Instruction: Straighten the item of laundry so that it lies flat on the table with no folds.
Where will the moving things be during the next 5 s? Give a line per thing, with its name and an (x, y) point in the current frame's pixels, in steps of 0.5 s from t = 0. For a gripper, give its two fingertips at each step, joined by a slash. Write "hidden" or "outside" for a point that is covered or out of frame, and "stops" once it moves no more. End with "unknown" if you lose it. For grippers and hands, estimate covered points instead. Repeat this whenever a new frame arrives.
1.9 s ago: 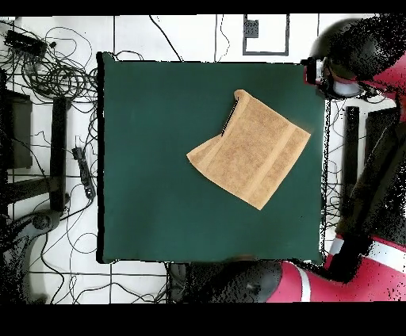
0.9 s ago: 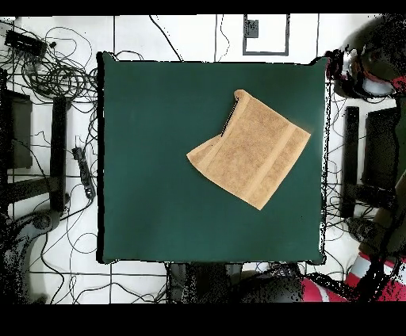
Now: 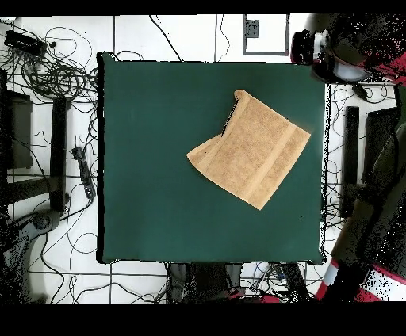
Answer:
gripper: (321, 52)/(342, 52) (313, 53)/(334, 53) (288, 60)/(308, 58) (257, 58)/(278, 56) (236, 53)/(257, 50) (213, 56)/(233, 52) (193, 57)/(213, 52) (182, 60)/(202, 54) (174, 57)/(192, 52) (168, 56)/(186, 53) (172, 67)/(187, 64)

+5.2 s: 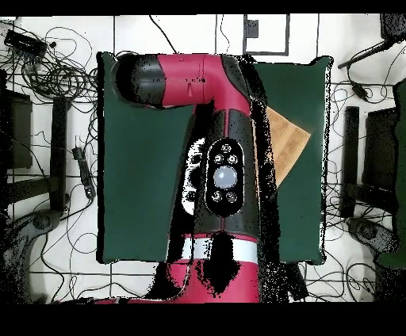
gripper: (173, 74)/(188, 71) (180, 76)/(195, 74) (199, 70)/(215, 69) (225, 67)/(242, 67) (236, 68)/(252, 69) (236, 70)/(252, 71) (236, 76)/(252, 77) (234, 89)/(248, 90) (235, 100)/(249, 101) (237, 102)/(251, 102) (235, 105)/(247, 106)

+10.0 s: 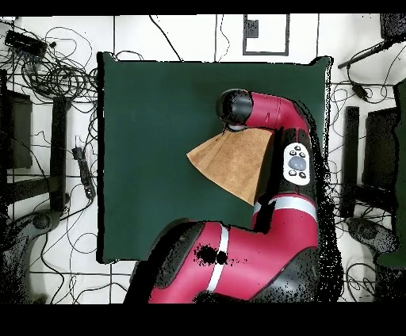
gripper: (232, 111)/(244, 111) (232, 111)/(244, 111) (233, 114)/(245, 114) (237, 105)/(251, 106) (240, 100)/(254, 101) (238, 105)/(252, 105) (237, 114)/(250, 114) (236, 114)/(248, 114) (237, 107)/(249, 107) stops

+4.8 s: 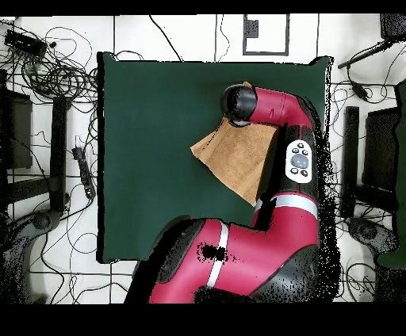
gripper: (238, 105)/(250, 105) (238, 109)/(250, 109) (243, 106)/(257, 106) (246, 100)/(260, 100) (246, 98)/(260, 98) (255, 81)/(269, 82) (256, 75)/(271, 76) (253, 82)/(267, 83) (248, 97)/(260, 97) (242, 108)/(254, 108) (242, 105)/(254, 106)

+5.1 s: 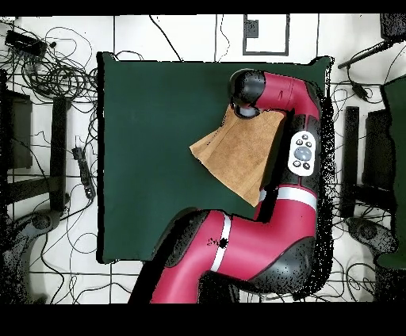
gripper: (242, 105)/(254, 106) (243, 105)/(255, 106) (243, 107)/(256, 108) (252, 93)/(266, 93) (256, 86)/(271, 86) (258, 85)/(273, 86) (265, 82)/(283, 84) (270, 85)/(289, 87) (266, 100)/(285, 102) (268, 120)/(285, 122) (269, 134)/(286, 137)

